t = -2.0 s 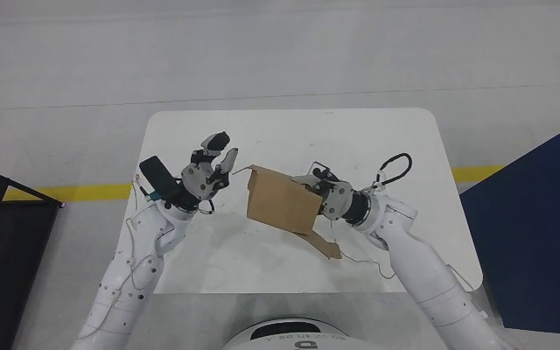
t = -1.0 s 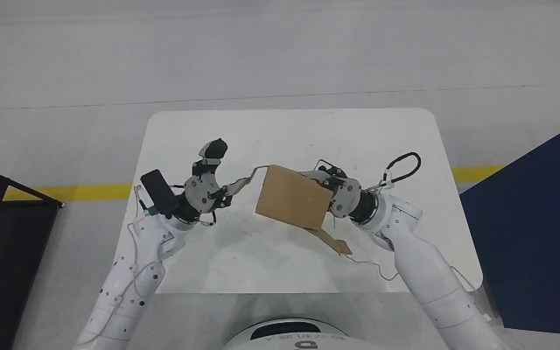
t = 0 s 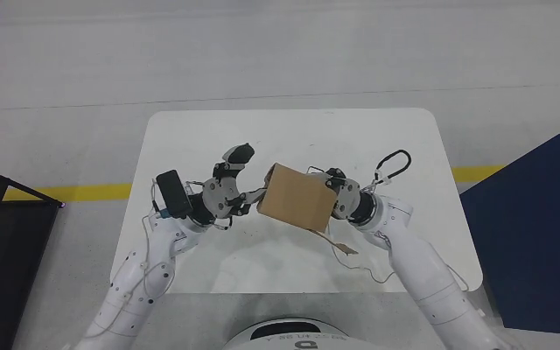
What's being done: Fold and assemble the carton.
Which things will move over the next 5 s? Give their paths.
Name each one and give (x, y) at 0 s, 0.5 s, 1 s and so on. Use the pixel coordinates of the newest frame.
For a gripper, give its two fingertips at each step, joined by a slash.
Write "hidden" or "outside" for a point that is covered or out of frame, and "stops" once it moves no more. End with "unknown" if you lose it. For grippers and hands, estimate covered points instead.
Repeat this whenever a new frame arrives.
brown cardboard carton: (298, 199) (299, 199) (303, 200) (311, 204) (303, 200) (303, 200) (305, 197) (308, 189) (319, 174) (323, 151) (314, 166)
robot's left gripper: (246, 144)/(273, 202) (242, 146)/(268, 201) (215, 138)/(246, 188) (258, 133)/(287, 191) (237, 132)/(270, 188) (251, 141)/(280, 195) (246, 145)/(276, 201) (243, 146)/(274, 202) (182, 136)/(230, 191) stops
robot's right gripper: (299, 176)/(299, 176) (298, 175)/(297, 175) (302, 174)/(302, 175) (301, 177)/(300, 178) (300, 175)/(300, 176) (300, 175)/(300, 176) (300, 172)/(299, 173) (302, 168)/(302, 169) (325, 148)/(325, 149) (321, 127)/(321, 127) (314, 156)/(314, 156)

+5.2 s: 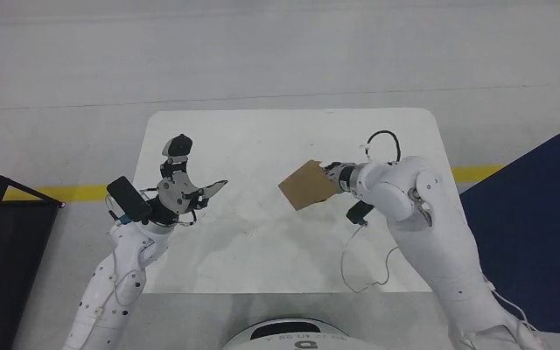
brown cardboard carton: (309, 185) (307, 181) (306, 178) (306, 178) (306, 178) (306, 178) (276, 192) (269, 194) (266, 194) (266, 194) (269, 187)
robot's right gripper: (314, 173)/(314, 173) (327, 152)/(301, 167) (318, 117)/(305, 156) (325, 104)/(306, 162) (345, 122)/(362, 152) (314, 135)/(342, 155) (279, 167)/(300, 186) (282, 176)/(310, 183) (275, 184)/(292, 181) (270, 186)/(290, 180) (281, 179)/(281, 179)

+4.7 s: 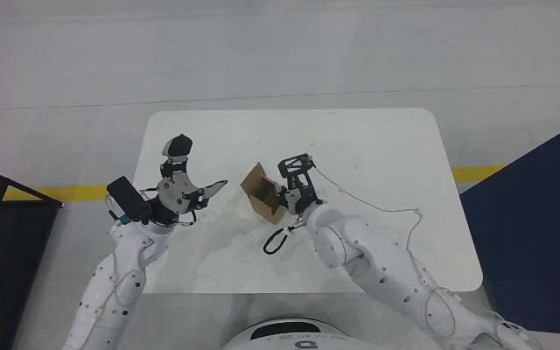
brown cardboard carton: (266, 194) (270, 183) (300, 193) (311, 196) (314, 196) (315, 197) (311, 192) stops
robot's left gripper: (181, 136)/(230, 191) (181, 136)/(230, 191) (181, 136)/(230, 191) (181, 136)/(230, 191) (181, 136)/(230, 191) (181, 136)/(230, 191) (186, 136)/(234, 193) (241, 170)/(253, 236) (264, 173)/(268, 232) (263, 164)/(276, 217) (278, 159)/(297, 201)
robot's right gripper: (271, 184)/(289, 178) (288, 175)/(289, 175) (324, 187)/(324, 187) (327, 182)/(363, 193) (324, 189)/(353, 197) (322, 196)/(335, 199) (321, 190)/(341, 195) (325, 176)/(341, 196) (328, 174)/(343, 195) (332, 173)/(346, 194) (323, 183)/(339, 200)

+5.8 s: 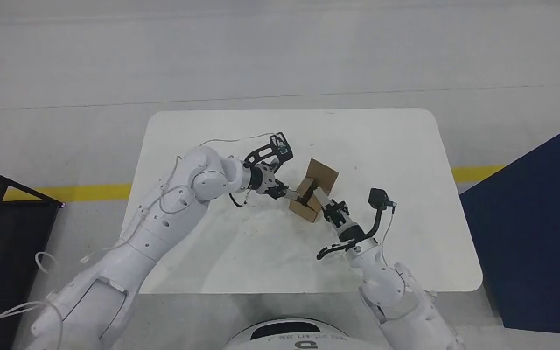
brown cardboard carton: (312, 193) (316, 189) (319, 186) (318, 187) (310, 188) (307, 192) (307, 194) (308, 199) (308, 199) (304, 201) (296, 204)
robot's left gripper: (280, 163)/(299, 202) (291, 161)/(308, 200) (295, 157)/(312, 195) (277, 149)/(296, 183) (292, 159)/(305, 188) (303, 173)/(309, 191) (302, 179)/(307, 197) (303, 186)/(304, 195) (297, 172)/(300, 207) (261, 170)/(269, 220) (259, 184)/(267, 233)
robot's right gripper: (316, 189)/(333, 203) (316, 188)/(334, 200) (363, 157)/(370, 176) (343, 151)/(344, 176) (328, 157)/(334, 180) (321, 162)/(329, 183) (320, 164)/(329, 184) (328, 163)/(333, 183) (346, 170)/(351, 191) (319, 178)/(334, 191) (303, 191)/(325, 199)

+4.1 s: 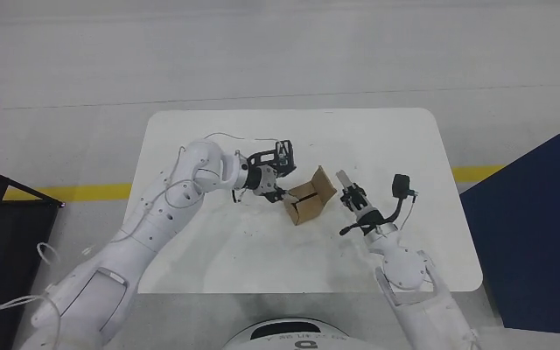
brown cardboard carton: (308, 199) (303, 202) (294, 205) (303, 202) (296, 205) (294, 206) (293, 206) stops
robot's left gripper: (292, 167)/(295, 210) (259, 176)/(267, 227) (259, 183)/(267, 232) (263, 181)/(270, 229) (262, 179)/(270, 227) (254, 176)/(264, 224) (245, 173)/(259, 221) (253, 169)/(268, 219) (257, 166)/(271, 214) (259, 165)/(273, 214) (262, 165)/(275, 213)
robot's right gripper: (339, 171)/(348, 191) (315, 180)/(334, 193) (302, 191)/(324, 199) (309, 174)/(326, 184) (292, 189)/(306, 192) (301, 187)/(317, 191) (297, 197)/(317, 201) (295, 199)/(315, 202) (292, 202)/(312, 205) stops

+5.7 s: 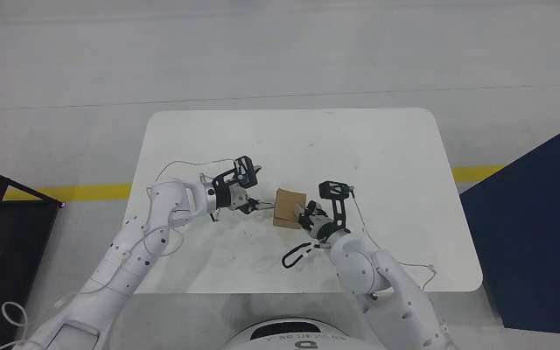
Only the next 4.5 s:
robot's left gripper: (259, 167)/(272, 214) (259, 158)/(276, 206) (263, 163)/(277, 210) (255, 157)/(273, 207) (228, 168)/(250, 216) (228, 167)/(250, 214) (233, 173)/(251, 222) (241, 180)/(256, 228) (262, 176)/(273, 226) (245, 170)/(261, 218)
robot's right gripper: (293, 205)/(308, 207) (293, 205)/(308, 206) (293, 204)/(309, 206) (308, 189)/(309, 189) (297, 198)/(297, 198) (299, 194)/(299, 194) (308, 195)/(308, 195) (300, 183)/(300, 183) (319, 190)/(319, 190) (303, 218)/(303, 218)

